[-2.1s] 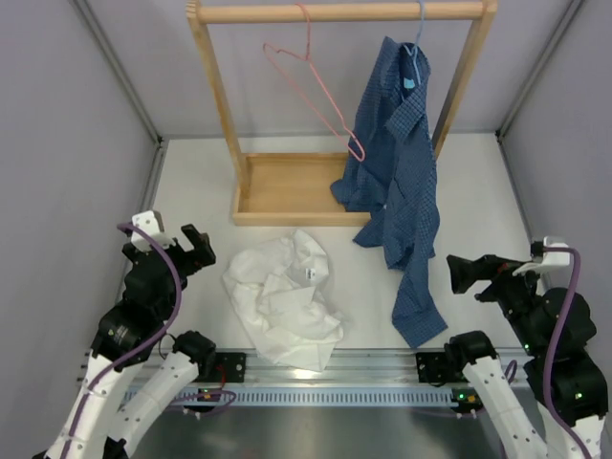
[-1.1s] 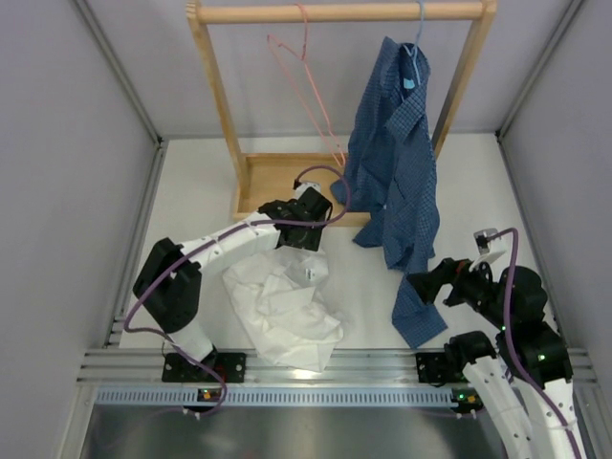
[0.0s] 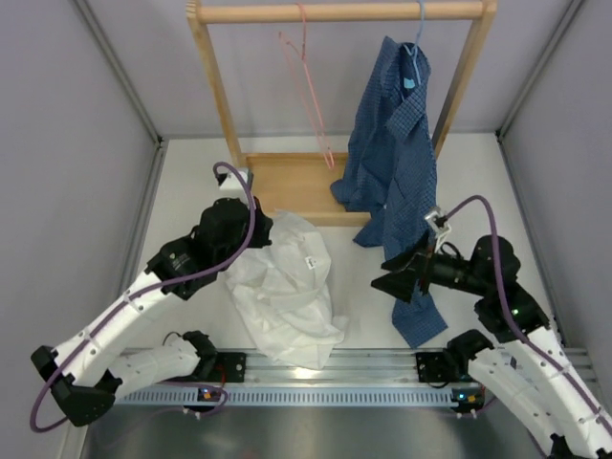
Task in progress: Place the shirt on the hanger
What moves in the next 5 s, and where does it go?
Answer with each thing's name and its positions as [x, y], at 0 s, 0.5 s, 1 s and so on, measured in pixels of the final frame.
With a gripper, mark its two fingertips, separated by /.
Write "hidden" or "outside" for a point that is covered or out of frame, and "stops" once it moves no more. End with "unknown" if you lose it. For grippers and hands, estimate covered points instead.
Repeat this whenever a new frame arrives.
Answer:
white shirt: [286, 292] [284, 294] [266, 258] [276, 257] [304, 289] [309, 292] [312, 294] [311, 290] stops
robot's left gripper: [270, 222]/[270, 222] [263, 232]/[263, 232] [243, 221]/[243, 221] [251, 199]/[251, 199] [288, 279]/[292, 280] [271, 261]/[299, 266] [314, 266]/[317, 268] [311, 260]/[312, 260] [284, 258]/[284, 258] [286, 251]/[292, 255] [276, 229]/[303, 250]
robot's right gripper: [372, 281]/[381, 265] [311, 288]/[326, 283] [296, 248]/[297, 248] [336, 172]/[337, 171] [360, 275]/[361, 274] [369, 271]/[370, 270] [364, 276]/[365, 275] [364, 261]/[365, 261] [353, 236]/[354, 236] [354, 244]/[355, 243] [360, 246]/[360, 246]

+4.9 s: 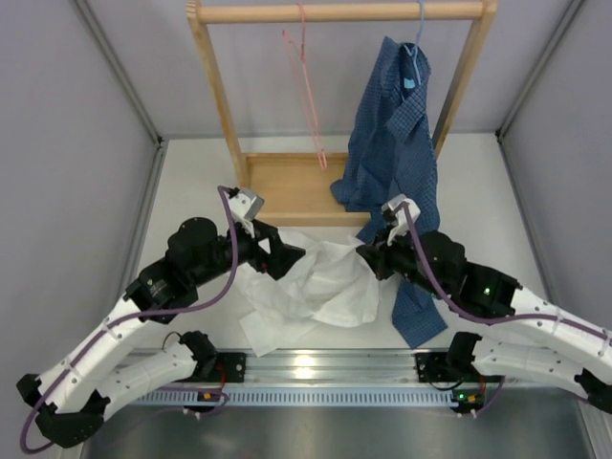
pink wire hanger: [306, 90] [309, 90] [306, 90] [308, 90] [308, 90] [306, 90] [309, 87] [308, 89] [310, 92] [324, 129] [372, 219]
robot's left gripper: [277, 230]/[304, 250] [296, 228]/[317, 257] [311, 259]/[324, 276] [312, 262]/[312, 262] [301, 261]/[301, 261] [293, 268]/[293, 268] [290, 267]/[290, 267] [291, 269]/[291, 270] [290, 270]/[290, 270] [279, 263]/[279, 263] [264, 239]/[264, 239]
robot's right gripper: [358, 246]/[359, 246] [369, 250]/[370, 250] [371, 249]/[372, 248] [363, 241]/[364, 240] [342, 206]/[372, 194] [304, 128]/[325, 120] [316, 129]/[319, 128] [320, 128]/[321, 127] [325, 118]/[326, 117] [340, 164]/[341, 163] [396, 262]/[396, 261]

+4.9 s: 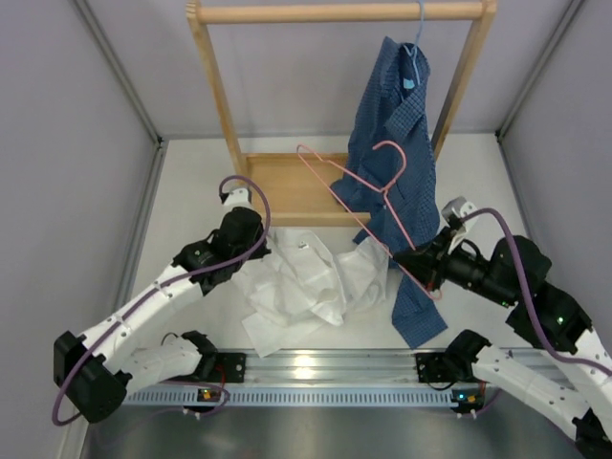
white shirt: [304, 285] [302, 284] [302, 281] [302, 280] [303, 273] [299, 263] [300, 258] [301, 260] [305, 277] [304, 288] [299, 295]
pink wire hanger: [372, 212] [372, 260] [368, 270] [362, 264] [344, 247] [337, 235] [341, 233] [345, 238] [351, 258] [348, 270] [338, 277]
robot's left gripper: [264, 240]/[264, 240] [280, 235]/[280, 235] [290, 227]/[290, 227] [312, 234]/[312, 234] [341, 235]/[341, 235] [327, 242]/[327, 242] [337, 244]/[350, 257] [308, 182]/[335, 224] [346, 214]/[354, 263] [357, 233]/[356, 271] [353, 262]/[348, 281]
robot's right gripper: [393, 254]/[393, 253] [393, 294]/[394, 293] [397, 306]/[398, 305] [389, 288]/[389, 288] [361, 275]/[361, 274] [353, 276]/[353, 276] [348, 271]/[348, 270] [354, 267]/[354, 267] [364, 286]/[364, 285] [365, 305]/[365, 304] [361, 307]/[361, 306]

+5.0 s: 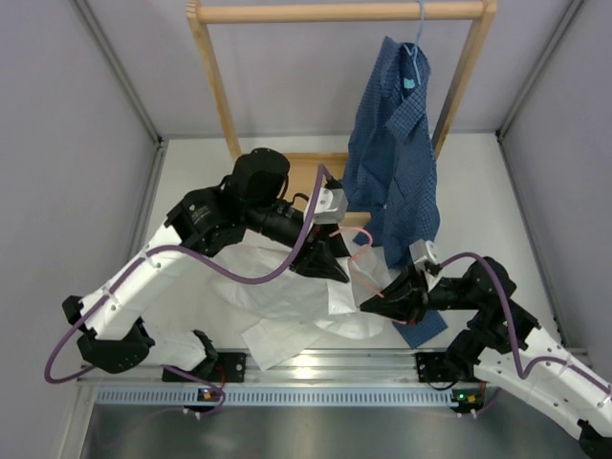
white shirt: [298, 296] [293, 293] [266, 289] [262, 283] [262, 283] [263, 284] [265, 280] [269, 270] [288, 293] [308, 315] [310, 312]
pink wire hanger: [338, 277] [327, 267] [284, 243] [274, 232] [272, 235] [262, 247] [263, 239] [272, 215] [301, 258] [322, 297] [325, 294]
robot's left gripper: [353, 265]/[349, 279] [339, 261]/[338, 263] [293, 232]/[295, 234] [284, 220]/[285, 221] [284, 220]/[286, 221] [267, 238]/[268, 240] [247, 221]/[250, 222] [281, 181]/[283, 182] [318, 259]/[319, 261] [336, 288]/[335, 291] [338, 290]/[338, 293]
robot's right gripper: [360, 306]/[360, 305] [359, 312]/[359, 279] [359, 290]/[368, 279] [338, 273]/[344, 268] [333, 256]/[335, 255] [352, 223]/[353, 223] [339, 228]/[340, 227] [313, 262]/[314, 261] [407, 288]/[413, 265] [347, 288]/[351, 267] [323, 270]/[326, 260]

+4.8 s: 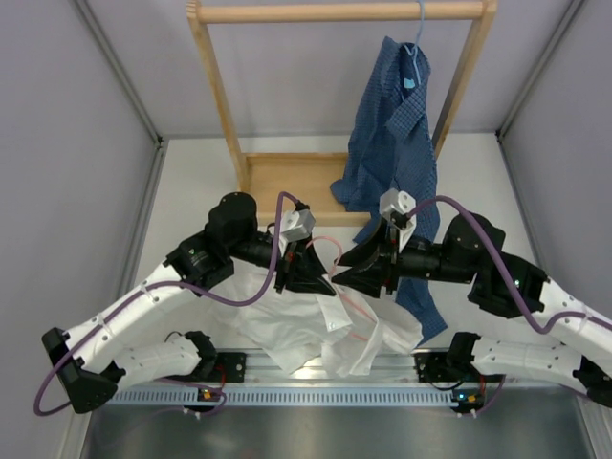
white shirt: [309, 315] [313, 307] [317, 292] [322, 284] [319, 274] [311, 264] [315, 264] [322, 277] [327, 293] stops
pink wire hanger: [323, 297] [329, 288] [338, 264] [348, 250] [348, 239] [335, 227] [338, 220] [347, 234] [350, 258] [352, 264] [353, 262]
robot's left gripper: [337, 289]/[336, 292] [339, 281]/[338, 286] [242, 196]/[277, 214] [231, 233]/[265, 237] [231, 213]/[231, 213] [220, 203]/[220, 203] [186, 211]/[220, 198] [238, 177]/[262, 214] [326, 234]/[320, 267] [328, 234]/[324, 264] [322, 248]/[321, 266]
robot's right gripper: [332, 277]/[334, 262] [322, 261]/[322, 260] [350, 228]/[351, 227] [364, 203]/[365, 203] [369, 205]/[369, 204] [357, 196]/[357, 196] [351, 189]/[352, 188] [353, 203]/[354, 203] [359, 237]/[360, 236] [358, 242]/[358, 241] [360, 238]/[361, 237]

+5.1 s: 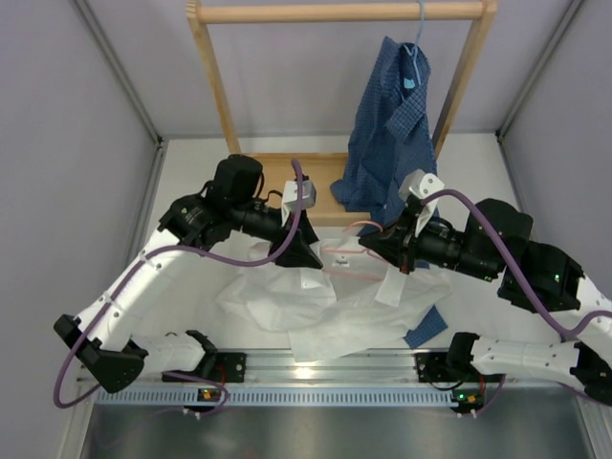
white shirt: [331, 296] [333, 300] [331, 302] [336, 306] [338, 301] [335, 297] [342, 302] [355, 278] [353, 259] [347, 258] [344, 257]
pink wire hanger: [353, 261] [354, 262] [352, 268] [349, 267] [353, 251] [348, 249] [349, 260] [372, 215] [368, 184] [358, 180] [355, 180]
robot's left gripper: [324, 252]/[323, 266] [327, 265]/[326, 267] [323, 270]/[322, 272] [321, 271]/[320, 273] [324, 250]/[324, 251] [319, 255]/[319, 257] [318, 262]/[317, 264] [296, 188]/[317, 223] [295, 187]/[323, 197] [302, 192]/[326, 197] [323, 192]/[323, 192]
robot's right gripper: [360, 238]/[361, 237] [356, 245]/[359, 239] [397, 281]/[406, 255] [375, 288]/[376, 287] [394, 284]/[403, 258] [395, 270]/[411, 243] [384, 286]/[384, 284] [408, 249]/[408, 248] [395, 222]/[396, 221] [375, 219]/[376, 218] [367, 220]/[368, 219]

